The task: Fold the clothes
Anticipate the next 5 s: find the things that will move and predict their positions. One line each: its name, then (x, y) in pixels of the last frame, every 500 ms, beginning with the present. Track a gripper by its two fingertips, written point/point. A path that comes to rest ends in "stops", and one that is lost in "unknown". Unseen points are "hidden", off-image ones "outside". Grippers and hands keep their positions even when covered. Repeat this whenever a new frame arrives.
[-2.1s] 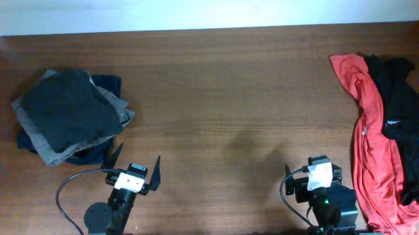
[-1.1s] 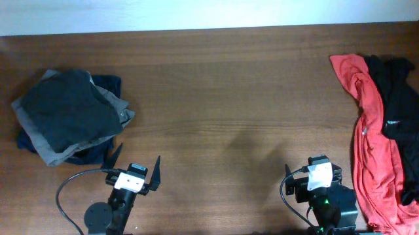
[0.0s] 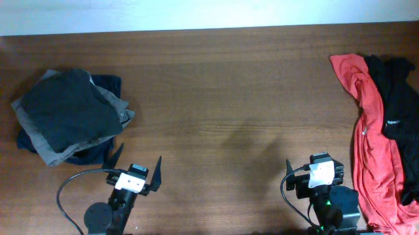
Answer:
black t-shirt: (402, 116) (402, 116) (402, 116) (402, 116) (402, 116) (402, 116) (402, 116) (344, 96) (294, 82) (286, 93) (298, 107)
robot's left gripper: (124, 144)/(158, 156) (131, 143)/(165, 159) (97, 99)/(140, 113) (121, 71)/(154, 81) (124, 72)/(157, 82) (124, 72)/(157, 82) (124, 71)/(156, 81) (122, 66)/(154, 76) (86, 65)/(123, 72) (91, 79)/(127, 85) (91, 79)/(128, 86)
robot's right gripper: (289, 160)/(322, 153) (274, 158)/(305, 145) (299, 131)/(337, 127) (312, 83)/(346, 91) (406, 82)/outside (386, 91)/(401, 108) (390, 100)/(390, 100) (403, 28)/(403, 29) (279, 50)/(279, 50) (328, 46)/(329, 46) (270, 60)/(277, 58)

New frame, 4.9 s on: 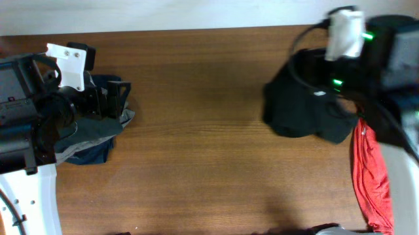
black t-shirt: (308, 101) (259, 128) (259, 128) (259, 128) (233, 125) (206, 122) (170, 119) (170, 119) (171, 119) (173, 119) (195, 101)
robot's left gripper: (91, 79)/(128, 86) (99, 88)/(134, 93) (175, 107)/(200, 117) (201, 123)/(214, 130) (209, 128)/(209, 128) (151, 86)/(151, 86) (124, 79)/(124, 79) (125, 80)/(125, 80) (125, 80)/(125, 80) (125, 81)/(125, 81) (118, 79)/(118, 79)
robot's right gripper: (299, 55)/(300, 55) (236, 74)/(253, 69) (275, 80)/(299, 80) (283, 87)/(306, 89) (285, 89)/(309, 91) (289, 90)/(315, 91) (268, 101)/(289, 101) (218, 127)/(234, 121) (199, 139)/(213, 133) (209, 136)/(209, 136) (304, 75)/(304, 75)

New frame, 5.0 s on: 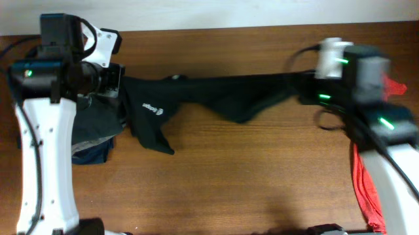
black t-shirt: (195, 101) (221, 101) (228, 119) (221, 110) (234, 56) (222, 84) (216, 101) stops
robot's left gripper: (118, 79)/(118, 79) (103, 76)/(103, 76) (82, 88)/(82, 88) (117, 38)/(117, 38) outside (139, 63)/(149, 68) (127, 64)/(142, 71) (120, 87)/(136, 89) (121, 123)/(141, 124) (145, 146)/(161, 144) (146, 170)/(146, 170)
robot's right gripper: (304, 75)/(304, 75) (343, 75)/(343, 75) (378, 80)/(378, 80) (345, 39)/(345, 39) (365, 10)/(365, 10) (333, 84)/(345, 85) (322, 87)/(347, 89) (304, 104)/(327, 106) (310, 132)/(341, 137) (285, 142)/(308, 150) (285, 137)/(308, 145)

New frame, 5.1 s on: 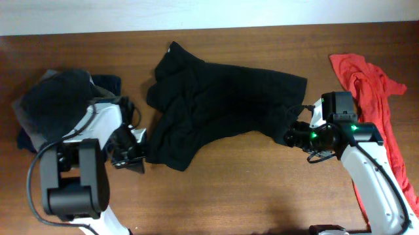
black t-shirt: (216, 102) (216, 102) (217, 103) (217, 106) (218, 109) (220, 116) (218, 123) (218, 133) (218, 133) (224, 131) (234, 128)
robot's left gripper: (143, 173)/(143, 173) (128, 157)/(138, 154) (133, 146)/(148, 142) (142, 150)/(154, 148) (152, 157)/(152, 157) (128, 154)/(128, 154) (123, 168)/(124, 167) (113, 155)/(128, 151) (116, 118)/(129, 116) (116, 117)/(129, 115) (119, 113)/(134, 112)
robot's right gripper: (286, 137)/(306, 144) (279, 136)/(295, 144) (284, 141)/(284, 141) (295, 137)/(295, 137) (298, 138)/(299, 138) (333, 150)/(333, 150) (333, 156)/(339, 159) (325, 131)/(336, 136) (301, 91)/(302, 91) (296, 88)/(296, 88) (338, 84)/(341, 85)

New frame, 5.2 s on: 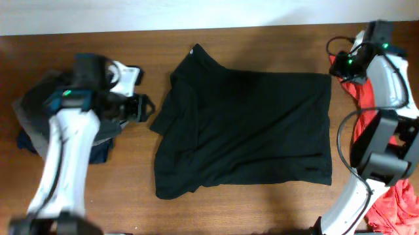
robot's left gripper: (138, 107)/(153, 109) (157, 111)/(168, 114) (161, 126)/(161, 126) (148, 112)/(164, 116) (156, 118)/(168, 121) (161, 121)/(166, 122) (154, 133)/(154, 133) (166, 88)/(176, 93) (176, 94)/(183, 97) (169, 83)/(178, 87) (174, 91)/(181, 94)
robot's right gripper: (331, 70)/(343, 75) (360, 41)/(381, 47) (362, 57)/(384, 63) (360, 61)/(382, 67) (359, 63)/(381, 69) (359, 63)/(381, 70) (359, 63)/(381, 70) (359, 64)/(380, 71) (357, 69)/(378, 75) stops

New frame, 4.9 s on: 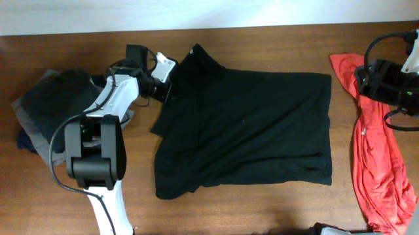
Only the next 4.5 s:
robot's left gripper: (172, 89)/(180, 93) (174, 101)/(174, 101) (159, 78)/(172, 82) (171, 86)/(182, 90) (179, 96)/(179, 96) (145, 100)/(145, 100) (135, 104)/(140, 104) (157, 121)/(165, 122) (160, 120)/(166, 122) (152, 115)/(164, 118)
robot's right gripper: (356, 71)/(378, 77) (356, 71)/(378, 77) (353, 74)/(374, 81) (350, 75)/(371, 82) (350, 76)/(371, 83) (350, 76)/(371, 83) (349, 88)/(370, 95) (346, 92)/(366, 100) stops

